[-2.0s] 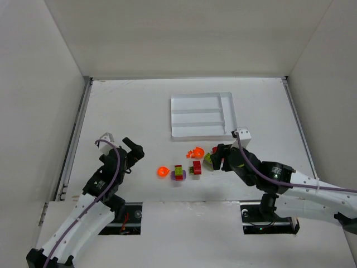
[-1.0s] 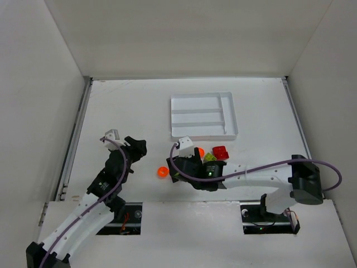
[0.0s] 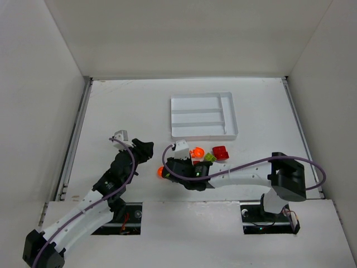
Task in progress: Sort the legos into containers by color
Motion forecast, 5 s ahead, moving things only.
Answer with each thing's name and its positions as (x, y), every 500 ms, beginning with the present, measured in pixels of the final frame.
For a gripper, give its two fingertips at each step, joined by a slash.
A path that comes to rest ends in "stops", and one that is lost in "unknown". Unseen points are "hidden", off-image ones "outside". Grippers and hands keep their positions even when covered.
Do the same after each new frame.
purple rounded lego brick: hidden hidden hidden (190, 145) (186, 150) (187, 154) (188, 158) hidden hidden hidden hidden
red rectangular lego brick: hidden hidden hidden (197, 142) (194, 146) (194, 150) (195, 154) (202, 145) (208, 133) (211, 131) (206, 134)
small lime green lego brick: hidden hidden hidden (200, 140) (198, 143) (198, 147) (200, 150) (206, 143) (212, 131) (214, 129) (210, 133)
robot's left gripper: (145, 145)/(152, 143) (147, 145)/(154, 143) (149, 148)/(160, 145) (167, 147)/(179, 154) (175, 151)/(188, 163) (179, 150)/(192, 161) (187, 155)/(193, 161) (180, 150)/(187, 155) (184, 114)/(191, 114) (181, 104)/(187, 103) (178, 105)/(185, 102)
robot's right gripper: (174, 170)/(182, 168) (174, 173)/(183, 171) (182, 168)/(189, 167) (194, 141)/(199, 142) (191, 146)/(195, 147) (192, 150)/(195, 152) (194, 154)/(196, 155) (205, 137)/(206, 140) (211, 125)/(215, 127) (209, 130)/(214, 132) (202, 136)/(207, 137)

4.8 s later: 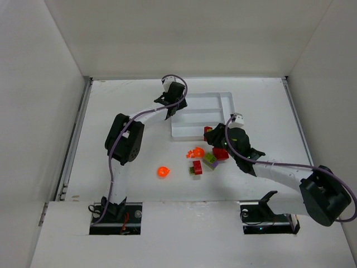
red rectangular lego brick: (207, 133) (205, 134) (197, 133) (188, 130) (184, 126) (182, 124) (181, 123) (179, 124) (173, 125) stops
small lime green lego brick: (210, 132) (208, 133) (201, 131) (192, 128) (188, 124) (187, 122) (185, 121) (184, 122) (178, 125) stops
robot's left gripper: (178, 105)/(184, 103) (177, 104)/(188, 101) (177, 124)/(186, 121) (176, 133)/(183, 130) (179, 134)/(184, 130) (180, 133)/(184, 129) (178, 131)/(181, 127) (179, 130)/(181, 127) (172, 132)/(173, 130) stops
robot's right gripper: (205, 134)/(210, 135) (202, 135)/(207, 136) (197, 135)/(201, 135) (185, 130)/(187, 132) (183, 123)/(184, 127) (180, 123)/(181, 126) (180, 121)/(180, 125) (178, 122)/(178, 126) (177, 122)/(178, 128) (178, 125)/(178, 128) (177, 126)/(177, 128)

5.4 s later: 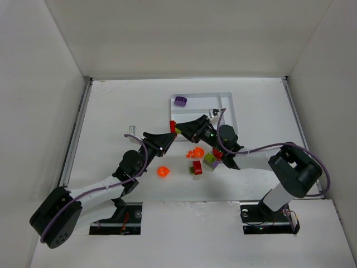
red rectangular lego brick: (173, 128) (167, 127) (167, 128) (172, 131) (176, 134) (179, 133) (182, 134) hidden hidden hidden hidden
small lime green lego brick: (178, 129) (186, 126) (195, 121) (201, 120) (205, 120) stops
robot's left gripper: (174, 135)/(174, 133) (170, 135)/(170, 133) (167, 135)/(169, 132) (170, 138)/(174, 136) (175, 140)/(179, 139) (175, 139)/(180, 138) (188, 134)/(193, 134) (193, 132)/(199, 132) (188, 135)/(195, 136) (174, 127)/(186, 129) (161, 138)/(165, 138)
robot's right gripper: (176, 126)/(176, 128) (180, 125)/(181, 128) (193, 117)/(196, 119) (197, 121)/(203, 122) (203, 113)/(208, 115) (202, 113)/(212, 115) (217, 118)/(223, 120) (219, 122)/(225, 124) (217, 122)/(224, 125) (214, 123)/(221, 125) (186, 139)/(190, 138)

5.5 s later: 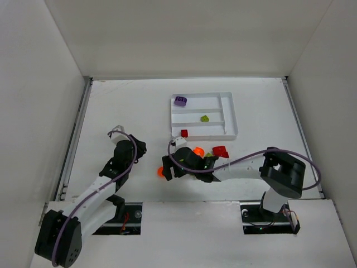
orange round lego piece: (163, 171) (163, 171) hidden hidden hidden hidden (229, 119) stops
robot's left gripper: (139, 145)/(144, 143) (138, 146)/(143, 142) (138, 145)/(143, 141) (140, 146)/(146, 142) (160, 147)/(169, 145) (173, 133)/(186, 133) (179, 131)/(192, 133) (180, 132)/(188, 134) (184, 133)/(190, 134) (185, 124)/(190, 125) (183, 129)/(190, 130)
robot's right gripper: (163, 172)/(176, 166) (157, 172)/(172, 166) (158, 172)/(171, 166) (162, 170)/(172, 166) (218, 110)/(228, 112) (225, 114)/(235, 117) (224, 110)/(238, 115) (226, 113)/(240, 119) (220, 118)/(234, 123) stops

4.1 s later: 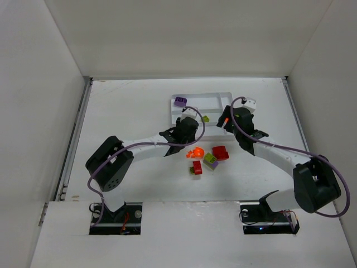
red curved lego brick: (197, 167) (197, 167) (197, 167) (197, 167) (197, 167) hidden hidden hidden (193, 156) (194, 150) (201, 135)
lime green square lego brick: (191, 170) (191, 170) (191, 170) (191, 170) (191, 170) (191, 167) (191, 162) (189, 160) (187, 158) (185, 155) (180, 152)
robot's left gripper: (185, 132)/(191, 134) (185, 125)/(190, 126) (180, 128)/(190, 129) (168, 129)/(176, 128) (168, 150)/(175, 149) (171, 162)/(180, 161) (178, 163)/(186, 161) (183, 160)/(188, 158) (184, 158)/(188, 156) (183, 154)/(186, 153) (175, 152)/(178, 151)
robot's right gripper: (220, 118)/(234, 123) (220, 120)/(233, 125) (220, 119)/(234, 123) (202, 142)/(207, 142) (193, 170)/(206, 168) (194, 169)/(200, 167) (193, 160)/(199, 160) (190, 159)/(196, 159) (191, 158)/(196, 158) (190, 154)/(195, 155) (200, 137)/(204, 139)

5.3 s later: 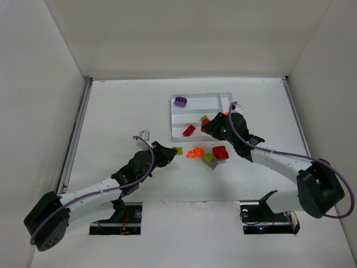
red curved lego brick: (206, 126) (203, 127) (200, 129) (199, 130) (199, 130) (199, 130) (199, 130) hidden (199, 130) hidden (199, 130)
lime green square lego brick: (177, 151) (176, 150) (177, 141) (181, 122) (183, 115) (186, 117) stops
robot's left gripper: (173, 150)/(176, 149) (171, 150)/(174, 149) (171, 146)/(174, 145) (179, 114)/(182, 113) (181, 113)/(184, 112) (176, 116)/(184, 113) (176, 126)/(182, 125) (160, 138)/(166, 137) stops
robot's right gripper: (203, 127)/(208, 129) (201, 128)/(206, 130) (200, 124)/(208, 128) (216, 128)/(218, 129) (216, 124)/(219, 125) (213, 126)/(218, 128) (202, 144)/(213, 143) (185, 148)/(193, 147) (190, 148)/(197, 147) (192, 153)/(198, 152) (196, 152)/(198, 152)

